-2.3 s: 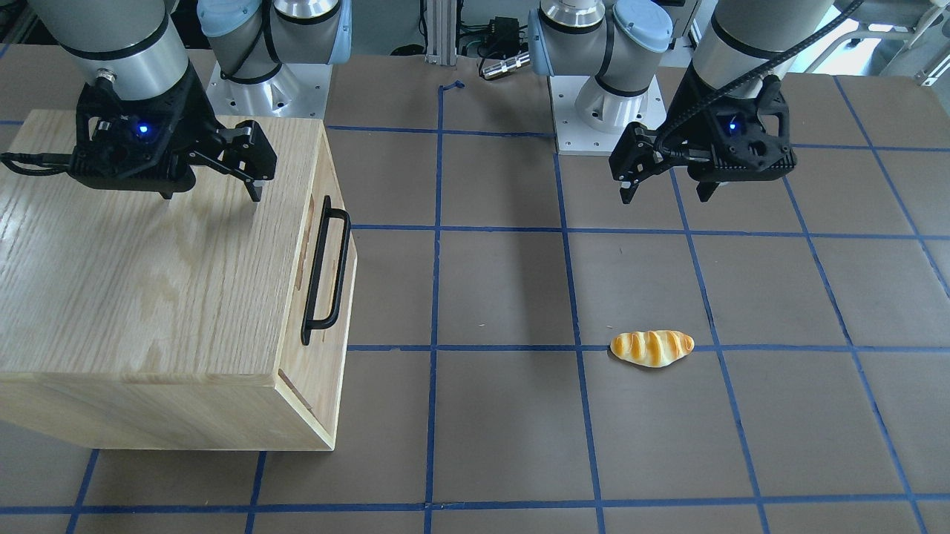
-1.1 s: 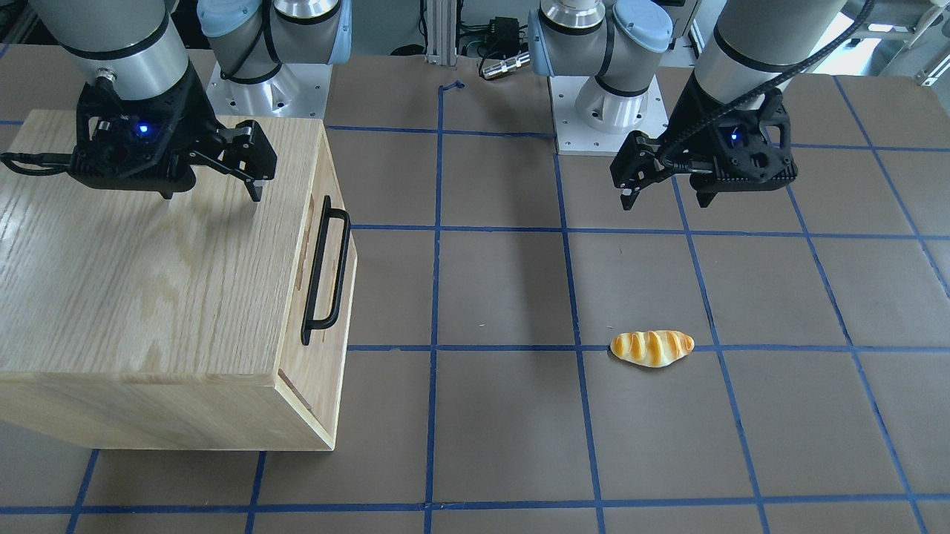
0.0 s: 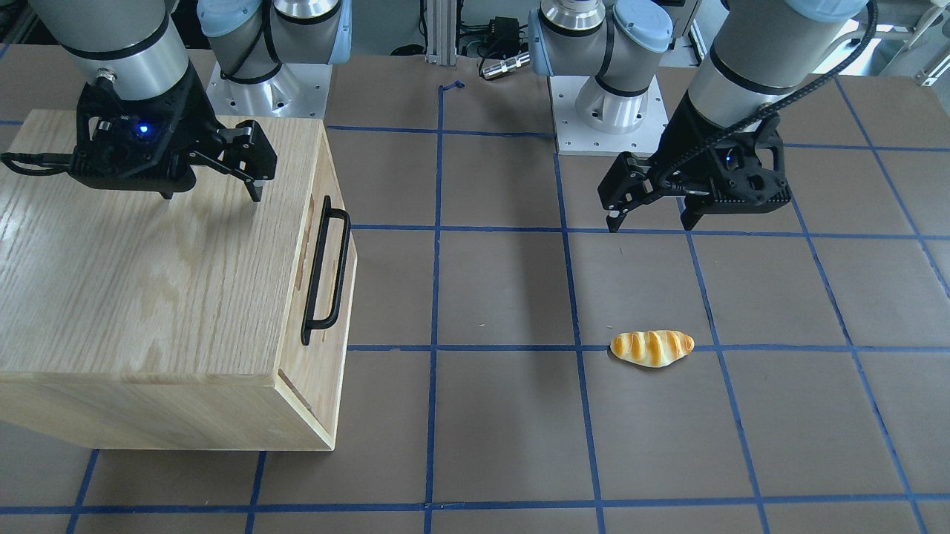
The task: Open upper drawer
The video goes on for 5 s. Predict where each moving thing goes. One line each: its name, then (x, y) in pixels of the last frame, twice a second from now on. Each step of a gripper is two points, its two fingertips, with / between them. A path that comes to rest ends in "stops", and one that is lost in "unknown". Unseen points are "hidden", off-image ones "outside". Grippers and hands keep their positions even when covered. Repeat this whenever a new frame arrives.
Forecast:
robot's left gripper: (683, 217)/(615, 223) (606, 237)/(537, 238) (516, 255)/(446, 247) (454, 264)/(384, 256) (429, 274)/(360, 265) (418, 274)/(350, 264) (411, 275)/(343, 264) (402, 282)/(334, 270) (399, 286)/(332, 274) (401, 291)/(334, 277) (410, 296)/(343, 283)

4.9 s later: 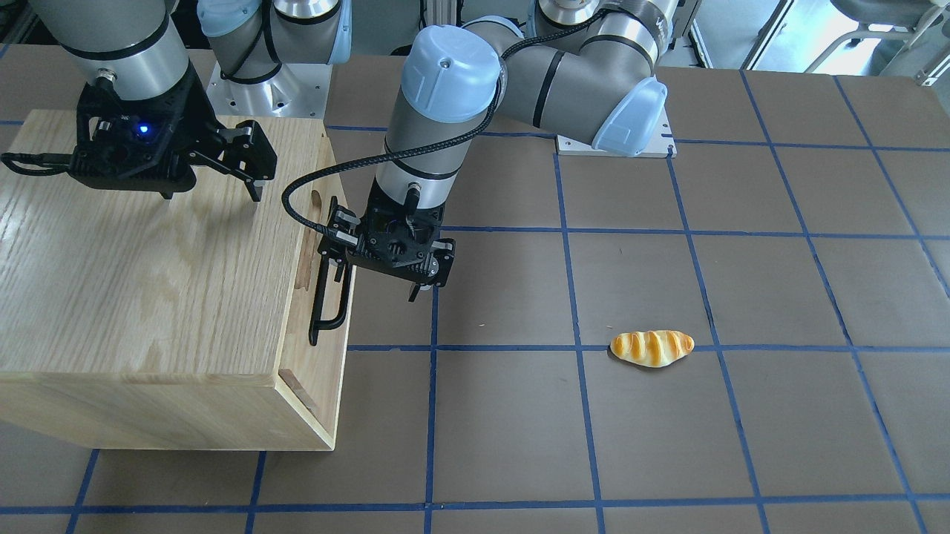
wooden upper drawer with black handle: (186, 264) (195, 264) (205, 264) (216, 264) (228, 265) (239, 265) (246, 266) (254, 266) (265, 266) (276, 267) (283, 267)
robot's left gripper: (410, 296)/(342, 282) (415, 296)/(348, 283) (425, 299)/(357, 287) (443, 298)/(375, 287) (455, 298)/(388, 288) (466, 301)/(399, 291) (471, 301)/(405, 290) (475, 293)/(407, 282) (491, 297)/(424, 286) (502, 299)/(436, 287) (512, 301)/(445, 289)

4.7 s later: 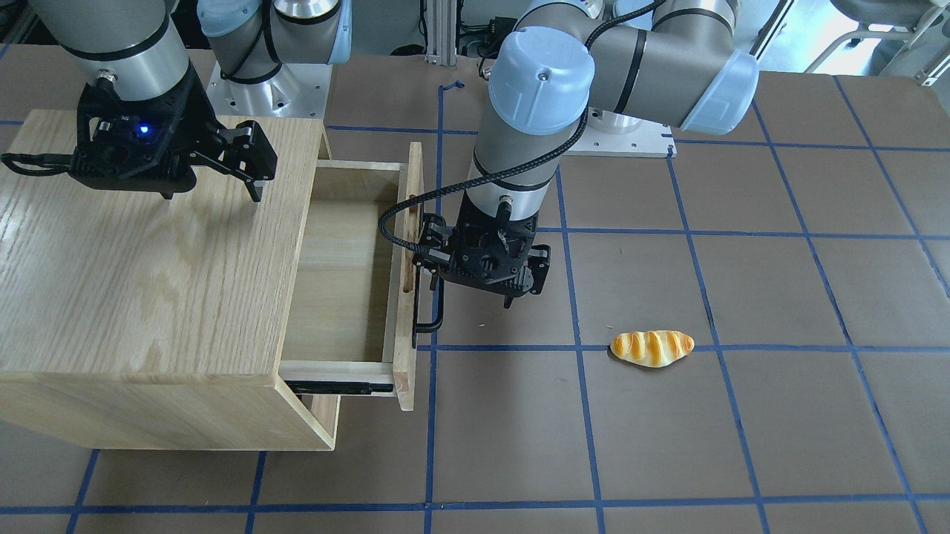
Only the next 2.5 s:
robot's left gripper: (505, 299)/(438, 287) (516, 302)/(449, 290) (520, 298)/(453, 285) (530, 272)/(459, 259) (601, 253)/(528, 248) (683, 219)/(611, 225)

